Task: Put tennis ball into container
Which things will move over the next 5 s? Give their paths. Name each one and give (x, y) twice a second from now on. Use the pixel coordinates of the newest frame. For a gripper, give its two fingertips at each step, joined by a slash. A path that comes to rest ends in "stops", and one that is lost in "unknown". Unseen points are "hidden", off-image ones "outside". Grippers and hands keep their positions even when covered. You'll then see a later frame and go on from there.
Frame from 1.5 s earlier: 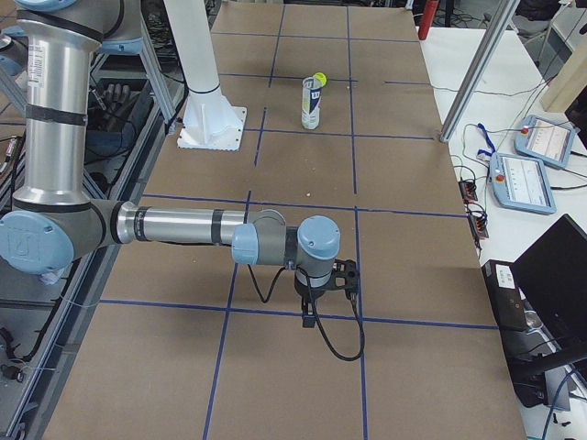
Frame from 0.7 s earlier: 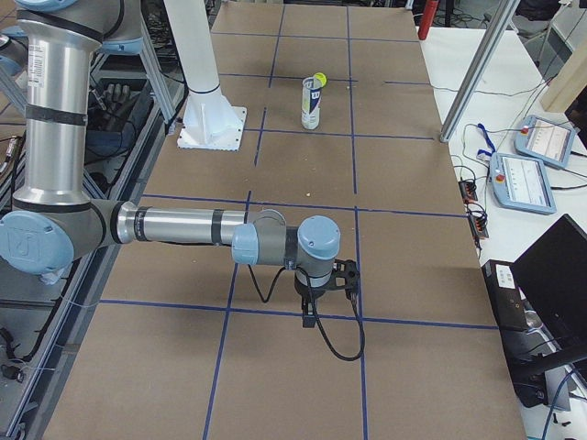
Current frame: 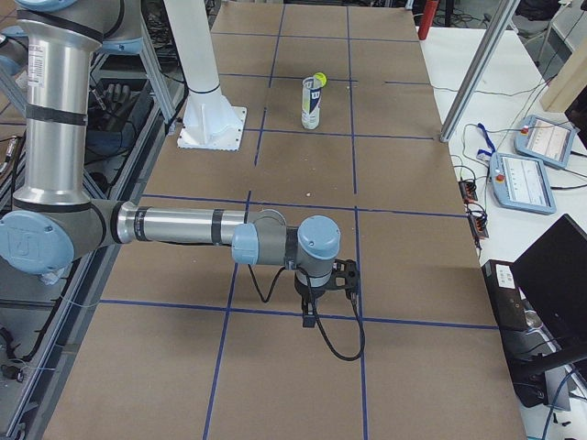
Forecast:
yellow tennis ball: (319, 80) (319, 80) (319, 80) (319, 80) (319, 80) (319, 80) (319, 79) (318, 74) (318, 61) (317, 48) (317, 60)
right gripper: outside outside outside (330, 73)/(329, 66) (325, 79)/(325, 71) (320, 84)/(320, 77) (318, 82)/(319, 76) (318, 77)/(318, 71) (320, 65)/(318, 59) (322, 54)/(317, 46) (324, 67)/(317, 59)

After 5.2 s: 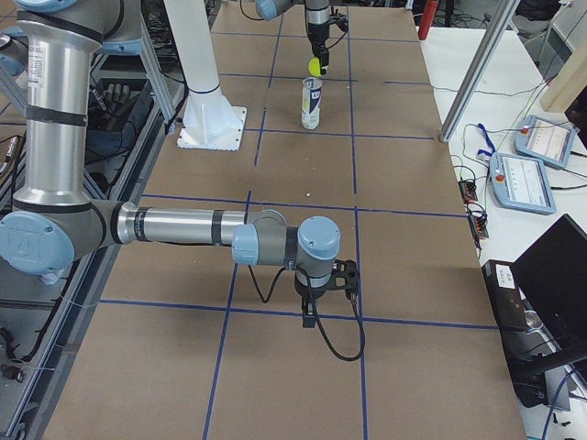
yellow tennis ball: (316, 67) (315, 73) (313, 80) (312, 87) stops
right gripper: (324, 73)/(316, 65) (322, 73)/(316, 64) (320, 73)/(315, 64) (318, 72)/(315, 63) (334, 44)/(331, 36) (347, 22)/(344, 15) outside outside outside outside outside

